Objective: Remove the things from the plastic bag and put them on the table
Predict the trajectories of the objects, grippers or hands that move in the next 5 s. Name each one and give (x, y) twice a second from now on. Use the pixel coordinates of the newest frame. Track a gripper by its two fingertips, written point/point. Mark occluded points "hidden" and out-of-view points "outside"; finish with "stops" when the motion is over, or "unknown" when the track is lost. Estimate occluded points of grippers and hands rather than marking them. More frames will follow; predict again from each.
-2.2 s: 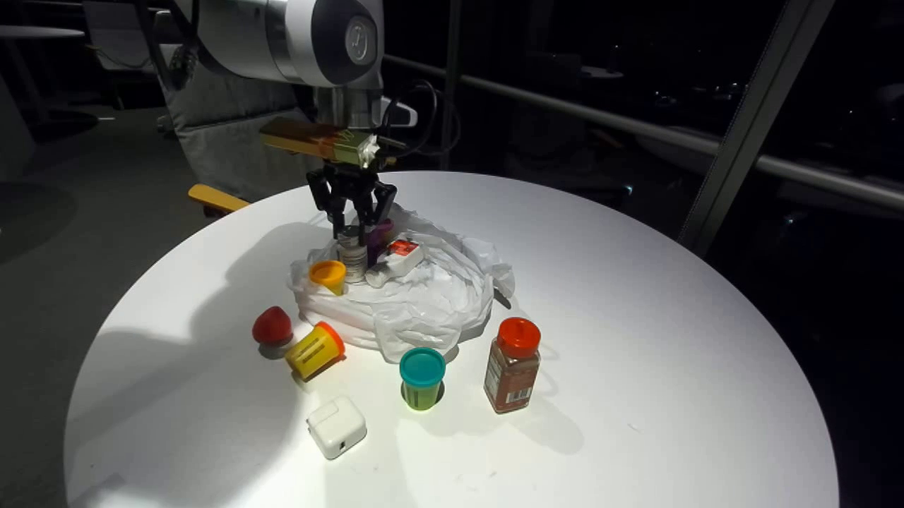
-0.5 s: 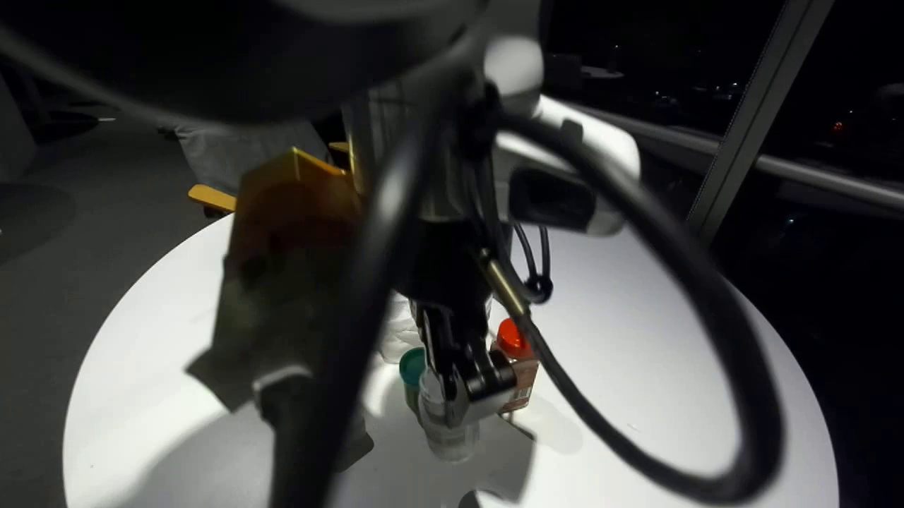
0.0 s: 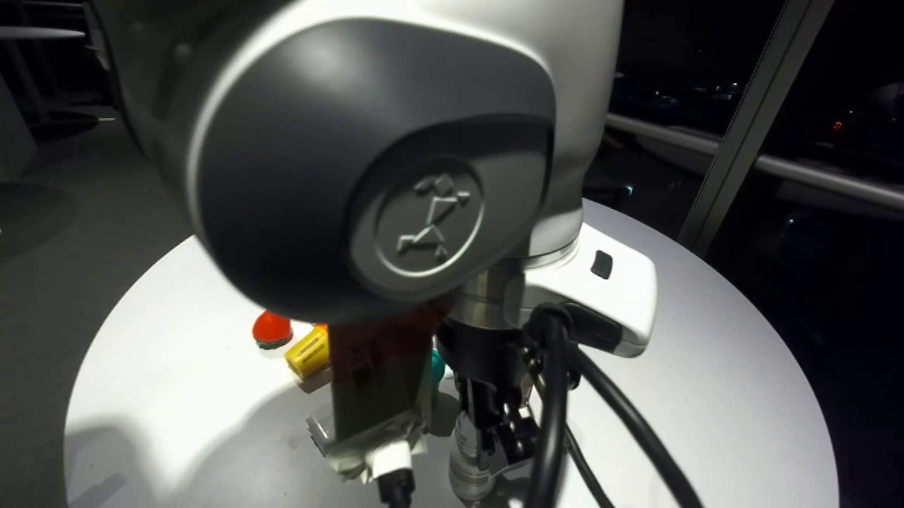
yellow tub with light orange lid: hidden (329, 281) (329, 281) (329, 281) (329, 281) (329, 281) (328, 280) (327, 280) (319, 278) (290, 270) (262, 263)
gripper: (488, 461)/(470, 418) (537, 444)/(486, 371) (484, 231)/(427, 206) (393, 237)/(357, 214) (377, 279)/(348, 252) (369, 283)/(340, 257) (358, 284)/(330, 257) (348, 295)/(325, 270) (340, 291)/(326, 276) (324, 247)/(311, 234) (279, 263)/(263, 252)

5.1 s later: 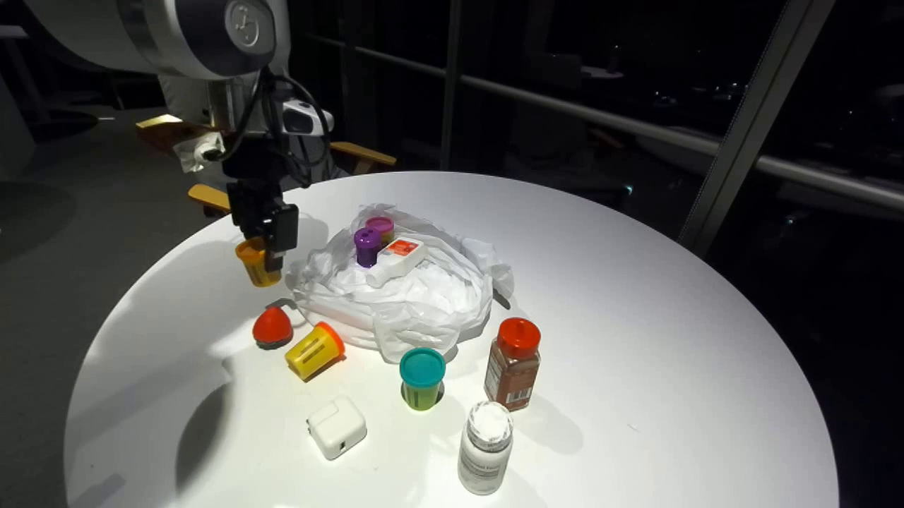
yellow tub with light orange lid: (258, 262) (254, 273) (250, 284) (247, 292) stops
purple container: (369, 248) (369, 248) (369, 248) (369, 248) (369, 248) (369, 248) (369, 248) (369, 248) (370, 248) (371, 240) (364, 219)
gripper: (276, 270)/(260, 259) (265, 299)/(244, 289) (292, 253)/(248, 240) (370, 236)/(325, 225) (403, 247)/(356, 236) (389, 245)/(342, 235) (393, 244)/(348, 233) (394, 240)/(350, 229) (390, 245)/(357, 236) (385, 245)/(361, 237) (386, 205)/(362, 197)

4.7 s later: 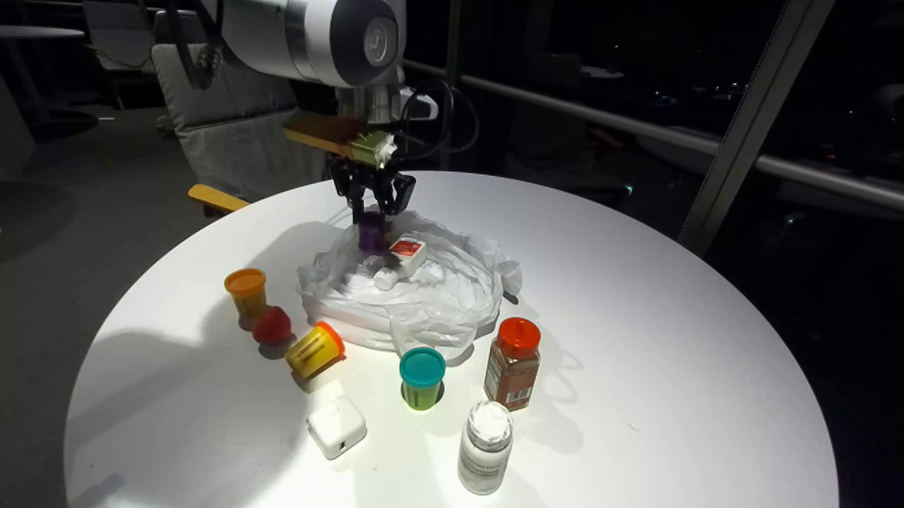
purple container: (371, 231) (352, 213) (244, 260) (192, 314) (192, 347) stops
gripper: (385, 231)/(361, 223) (367, 204)/(342, 196) (259, 250)/(230, 244) (206, 302)/(171, 299) (206, 334)/(169, 331) (238, 314)/(175, 308) (374, 229)/(317, 220) (407, 253)/(357, 247) (421, 262)/(375, 257) (434, 265)/(388, 259) (430, 265)/(395, 260)

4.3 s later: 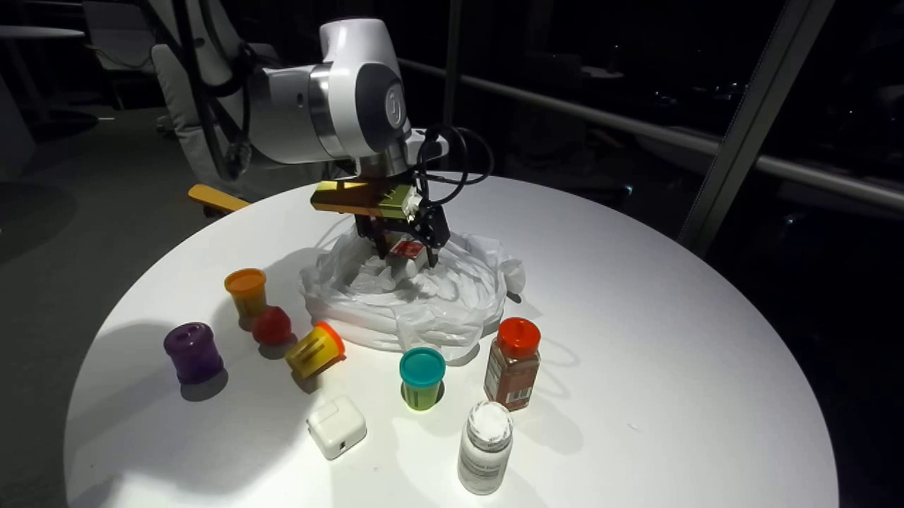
white bottle with red label: (404, 261) (405, 251) (407, 241) (404, 230) (334, 201) (283, 223) (290, 247) stops
gripper: (433, 263)/(387, 257) (434, 266)/(391, 260) (426, 264)/(398, 260) (428, 233)/(400, 230) (360, 201)/(331, 199) (303, 227)/(275, 224) (311, 248)/(278, 243) (340, 227)/(292, 226) (408, 213)/(358, 214) (437, 235)/(387, 232) (417, 252)/(369, 248)

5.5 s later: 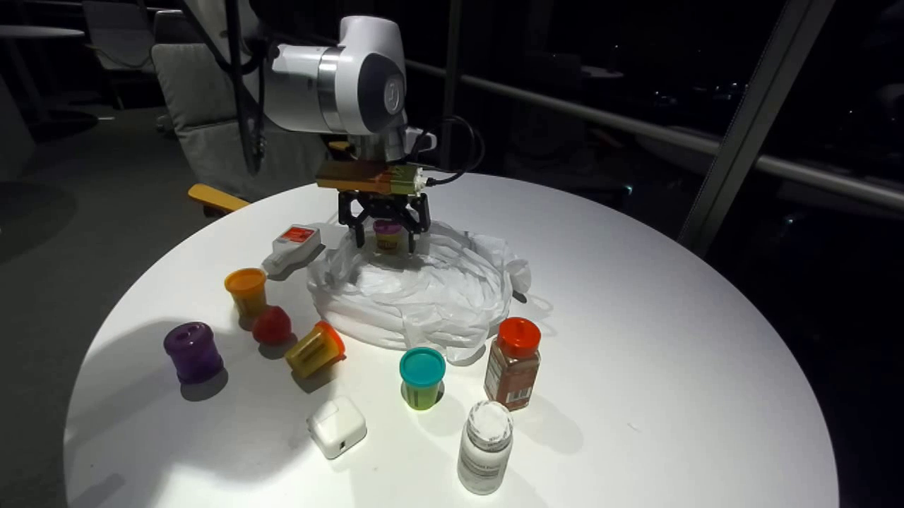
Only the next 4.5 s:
yellow tub with magenta lid: (387, 236) (388, 236) (395, 226) (394, 217) (368, 217) (318, 236) (268, 255) (237, 269) (244, 269) (246, 268)
gripper: (412, 250)/(364, 246) (415, 237)/(374, 234) (406, 241)/(382, 239) (416, 220)/(392, 219) (371, 220)/(346, 221) (270, 247)/(241, 247) (247, 267)/(215, 268) (253, 274)/(220, 274) (294, 247)/(237, 246) (337, 196)/(279, 195)

